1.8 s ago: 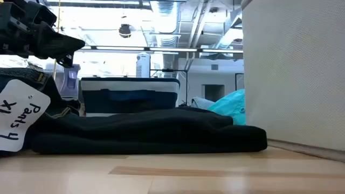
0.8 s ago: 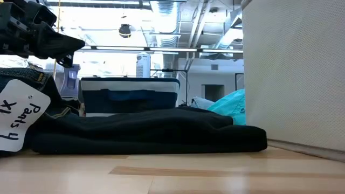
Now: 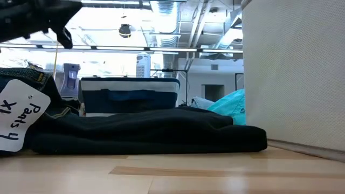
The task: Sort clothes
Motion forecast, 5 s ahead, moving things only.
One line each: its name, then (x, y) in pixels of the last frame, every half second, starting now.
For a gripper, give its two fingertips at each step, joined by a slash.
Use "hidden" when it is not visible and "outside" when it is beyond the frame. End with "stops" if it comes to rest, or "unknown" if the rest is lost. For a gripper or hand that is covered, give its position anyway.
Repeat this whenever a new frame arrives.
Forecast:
turquoise garment: (237, 108) (237, 108) (237, 108) (237, 108) (237, 108) (238, 108) (238, 109) (236, 108) (222, 86) (197, 71) (169, 59)
robot's left gripper: (84, 4)/(84, 4) (86, 8)/(86, 8) (94, 4)/(94, 3) outside (131, 0)/outside outside outside outside outside outside outside
robot's right gripper: (270, 25)/(268, 27) outside (223, 12)/(223, 16) (208, 45)/(209, 48) (212, 77)/(219, 83) (225, 110)/(235, 112) (227, 128)/(235, 128) (229, 114)/(230, 114) (219, 60)/(219, 60) outside (176, 7)/(176, 7)

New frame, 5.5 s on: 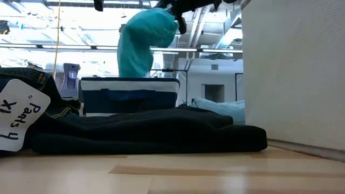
turquoise garment: (142, 46) (134, 83) (133, 85) stops
robot's left gripper: outside outside outside (140, 10)/outside (141, 6)/outside outside outside outside outside outside outside
robot's right gripper: (148, 13)/(151, 19) outside/(158, 10) (182, 7)/(187, 17) (184, 7)/(188, 15) (179, 42)/(185, 47) (192, 74)/(200, 76) (172, 58)/(183, 64) (152, 29)/(160, 38) (189, 68)/(200, 72) (179, 73)/(191, 77) (190, 93)/(203, 94)

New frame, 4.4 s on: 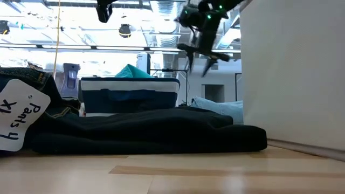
robot's right gripper: (185, 75)/(197, 79) (188, 89)/(202, 90) (192, 98)/(205, 98) (194, 103)/(207, 104) (188, 103)/(201, 103) (188, 101)/(203, 102) (182, 93)/(195, 97) (195, 92)/(208, 96) (198, 101)/(211, 104) (198, 103)/(212, 105) (199, 105)/(213, 105)

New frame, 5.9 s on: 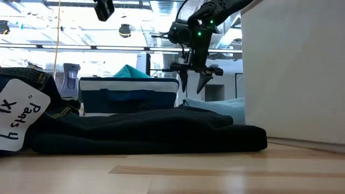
light blue jeans: (221, 111) (221, 111) (221, 112) (220, 111) (217, 107) (211, 95) (210, 81) (204, 65) (196, 53) (199, 45) (202, 41)
robot's left gripper: outside outside outside outside outside outside outside outside outside (141, 5)/outside (166, 4)/outside
robot's right gripper: (182, 94)/(196, 95) (184, 107)/(198, 108) (193, 116)/(202, 116) (196, 113)/(197, 113) (198, 93)/(198, 93) (201, 64)/(201, 64) (203, 35)/(203, 35) (204, 2)/(204, 2) outside outside outside

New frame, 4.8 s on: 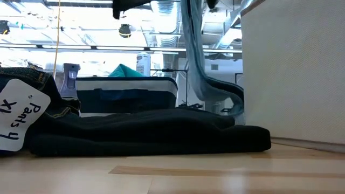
turquoise garment: (125, 84) (125, 84) (125, 84) (125, 84) (125, 84) (125, 84) (125, 84) (125, 84) (123, 84) (120, 84) (116, 84)
light blue jeans: (201, 41) (204, 41) (204, 41) (204, 42) (205, 42) (206, 41) (201, 37) (178, 29) (156, 25) (149, 38) (141, 50)
navy and white striped bin: (127, 101) (127, 101) (127, 101) (127, 101) (127, 101) (127, 101) (127, 101) (127, 101) (125, 101) (122, 101) (119, 101)
robot's left gripper: (152, 0)/outside (179, 3)/outside (181, 11)/outside (176, 17)/outside (184, 17)/outside (188, 29)/(206, 14) (188, 15)/(188, 15) outside outside outside outside

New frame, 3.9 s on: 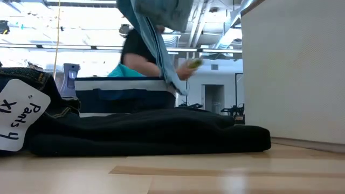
turquoise garment: (124, 84) (120, 84) (116, 84) (113, 84) (112, 84) (112, 84) hidden hidden hidden hidden hidden
light blue jeans: (157, 24) (150, 36) (142, 48) (135, 60) (130, 61) (127, 62) (130, 64) (134, 67) (137, 69) (137, 72) (137, 72)
navy and white striped bin: (126, 101) (123, 101) (120, 101) (117, 101) stops
robot's left gripper: outside outside outside outside outside (97, 4)/(97, 4) (121, 7)/(121, 7) (141, 45)/(141, 45) (132, 45)/(141, 47) (122, 22)/(133, 19) (120, 30)/(129, 25)
robot's right gripper: outside outside outside outside outside (159, 0)/(164, 7) (152, 8)/(157, 16) (152, 2)/(157, 10) (153, 2)/(157, 11) (148, 17)/(156, 27) (140, 28)/(148, 31)

